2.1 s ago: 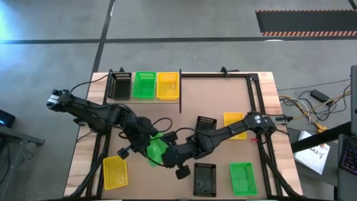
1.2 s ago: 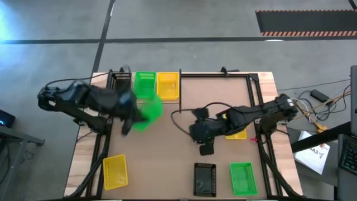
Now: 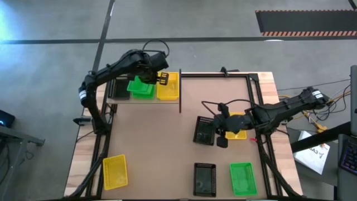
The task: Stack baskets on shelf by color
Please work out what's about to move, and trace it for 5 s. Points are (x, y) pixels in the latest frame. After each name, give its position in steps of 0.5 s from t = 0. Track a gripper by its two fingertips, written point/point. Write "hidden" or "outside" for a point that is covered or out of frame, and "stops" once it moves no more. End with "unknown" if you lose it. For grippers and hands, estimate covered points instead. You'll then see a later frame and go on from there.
robot's left gripper: (152, 81)/(152, 81) (152, 80)/(152, 80) (153, 83)/(156, 83) (150, 82)/(156, 85) (143, 95)/(142, 101) (146, 93)/(147, 100) (145, 97)/(146, 99) (144, 95)/(144, 96) (144, 93)/(144, 96) (138, 108)/(138, 115) (122, 159)/(122, 168)
robot's right gripper: (206, 127)/(206, 126) (207, 125)/(207, 123) (207, 123)/(207, 122) (207, 122)/(207, 121) (207, 120)/(207, 119) (207, 114)/(208, 112) (203, 112)/(203, 110) (195, 116)/(195, 114) (202, 115)/(202, 114) (203, 115)/(203, 113) (186, 115)/(187, 113)

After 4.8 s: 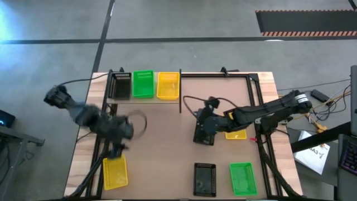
yellow plastic basket: (115, 172) (115, 172) (115, 171) (115, 167) (110, 183) (124, 169) (162, 127) (175, 89) (171, 87) (168, 85) (168, 85)
robot's left gripper: (130, 141)/(129, 149) (116, 180)/(116, 189) (119, 184)/(120, 192) (118, 183)/(119, 186) (114, 195)/(114, 195) (124, 179)/(124, 179) (158, 138)/(158, 138) (176, 104)/(176, 104) (169, 91)/(169, 91) (169, 93)/(169, 93) (169, 91)/(169, 95)
robot's right gripper: (193, 113)/(194, 112) (182, 116)/(182, 114) (180, 113)/(181, 112) (181, 112)/(182, 110) (182, 111)/(182, 110) (191, 113)/(192, 111) (195, 129)/(195, 128) (203, 132)/(204, 131) (203, 129)/(203, 128) stops

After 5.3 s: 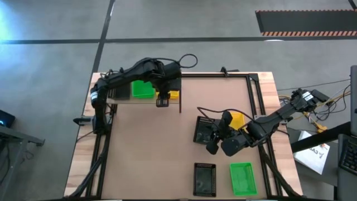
green plastic basket: (143, 84) (143, 84) (143, 84) (143, 84) (143, 83) (143, 83) (142, 82) (141, 78) (140, 76) (141, 77) (141, 80)
green plastic basket: (143, 85) (143, 85) (143, 85) (143, 85) (143, 84) (143, 84) (142, 83) (141, 80) (140, 77) (141, 78) (141, 81)
robot's left gripper: (168, 92)/(168, 97) (169, 96)/(169, 100) (168, 95)/(168, 96) (167, 93)/(167, 97) (154, 92)/(155, 99) (148, 93)/(149, 100) (148, 89)/(149, 96) (149, 95)/(149, 102) (145, 80)/(147, 87) (146, 82)/(148, 88) (146, 89)/(146, 90)
robot's right gripper: (203, 128)/(204, 126) (203, 128)/(204, 126) (203, 128)/(204, 126) (203, 128)/(204, 126) (215, 133)/(215, 131) (225, 158)/(226, 156) (224, 162)/(224, 161) (223, 162)/(224, 161) (222, 161)/(222, 160) stops

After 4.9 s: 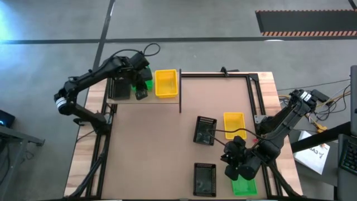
black plastic basket: (205, 180) (205, 180) (205, 180) (205, 180) (205, 180) (201, 177) (182, 163) (163, 149) (156, 142) (156, 142) (155, 137)
robot's left gripper: (147, 87)/(147, 89) (145, 93)/(145, 93) (145, 96)/(145, 97) (145, 86)/(146, 92) (141, 89)/(141, 97) (141, 108)/(139, 116) (135, 111)/(131, 119) (127, 138)/(120, 146) (146, 144)/(139, 150) (149, 142)/(143, 150) (148, 147)/(146, 149)
robot's right gripper: (221, 160)/(221, 159) (220, 159)/(221, 158) (220, 159)/(221, 158) (213, 172)/(213, 170) (204, 200)/(203, 192) (205, 199)/(205, 194) (187, 186)/(187, 186) (166, 161)/(166, 161) (165, 152)/(165, 152) stops

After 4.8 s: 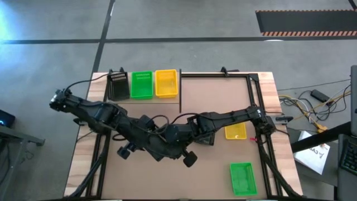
black plastic basket: (157, 143) (151, 128) (146, 114) (131, 93) (118, 82) (117, 84) stops
robot's left gripper: (149, 144)/(145, 150) (143, 152)/(143, 152) (146, 126)/(146, 126) (126, 80)/(126, 80) (128, 81)/(128, 81) (126, 83)/(126, 83) (125, 85)/(125, 85) (125, 86)/(131, 87) (133, 99)/(136, 102) (168, 111)/(169, 117) (176, 120)/(177, 126)
robot's right gripper: (167, 153)/(167, 153) (164, 151)/(163, 149) (181, 130)/(179, 123) (194, 126)/(194, 123) (199, 126)/(199, 125) (205, 122)/(205, 120) (206, 122)/(205, 120) (206, 122)/(205, 120) (206, 123)/(206, 122) (215, 129)/(216, 128) (238, 139)/(238, 137)

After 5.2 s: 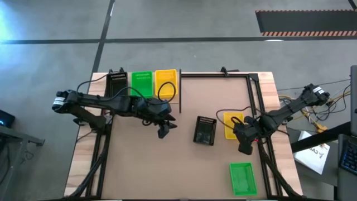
yellow plastic basket: (235, 126) (235, 126) (231, 127) (199, 111) (168, 85) (165, 82) (164, 81) (165, 83) stops
robot's left gripper: (176, 120)/(177, 126) (176, 120)/(177, 125) (164, 113)/(165, 119) (152, 113)/(153, 118) (154, 117)/(156, 122) stops
robot's right gripper: (239, 142)/(240, 138) (238, 140)/(238, 136) (231, 141)/(231, 141) (199, 124)/(199, 124) (171, 96)/(171, 96) (167, 92)/(167, 92) (168, 92)/(168, 91) (168, 94)/(167, 88) (165, 92)/(165, 84) (166, 96)/(167, 89) (183, 118)/(184, 114)

